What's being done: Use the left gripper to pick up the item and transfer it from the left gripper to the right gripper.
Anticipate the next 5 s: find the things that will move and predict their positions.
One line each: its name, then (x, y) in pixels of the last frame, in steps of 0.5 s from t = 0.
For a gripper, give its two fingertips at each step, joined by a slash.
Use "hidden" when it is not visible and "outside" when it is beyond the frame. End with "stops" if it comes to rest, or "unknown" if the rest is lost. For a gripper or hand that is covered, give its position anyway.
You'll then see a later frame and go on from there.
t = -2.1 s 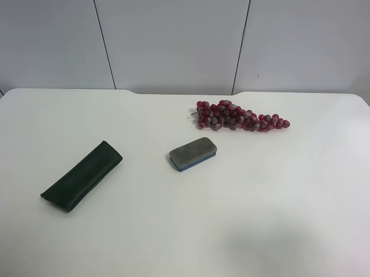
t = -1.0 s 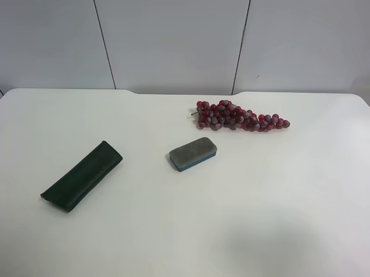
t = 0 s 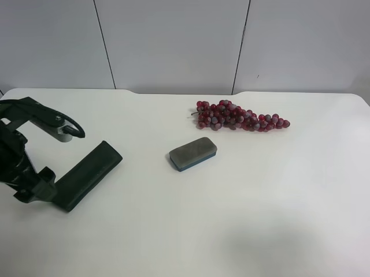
dark leather pouch: (82, 176) (82, 176) (82, 176) (82, 176) (80, 128) (127, 143) (164, 164) (183, 158) (197, 142) (210, 125) (215, 120)
left gripper: (54, 197)/(24, 176) (72, 201)/(39, 178) (83, 202)/(52, 181) (74, 195)/(61, 186) (71, 145)/(58, 137) (108, 161)/(98, 149) (140, 183)/(133, 166) (156, 184)/(149, 162) (169, 178)/(159, 151) (181, 172)/(169, 140) (185, 167)/(168, 128)

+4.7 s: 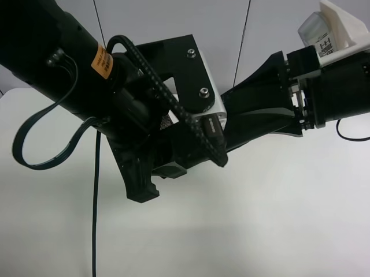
dark leather pouch: (216, 118) (214, 121) (213, 124) (211, 127) (211, 129) (210, 130) (210, 130) (210, 130) (218, 139) (241, 160) (258, 170)
left gripper: (186, 169)/(174, 136) (183, 166)/(164, 121) (180, 162)/(154, 107) (178, 159)/(146, 95) outside outside outside outside outside outside outside
right gripper: (224, 106)/(239, 126) (226, 111)/(237, 125) (228, 116)/(236, 123) (229, 120)/(234, 123) (229, 122)/(235, 124) (230, 122)/(235, 125) (230, 122)/(235, 125) (230, 122)/(235, 125) (236, 132)/(240, 133) (257, 153)/(257, 150) (268, 160)/(264, 155)

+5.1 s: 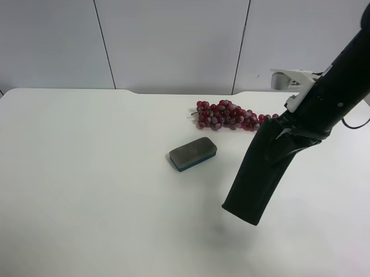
dark leather pouch: (261, 172) (264, 173) (265, 179) (267, 184) stops
right gripper: (269, 161)/(265, 155) (275, 165)/(268, 159) (291, 165)/(266, 155) (302, 166)/(263, 153) (311, 136)/(270, 122) outside outside outside outside outside outside

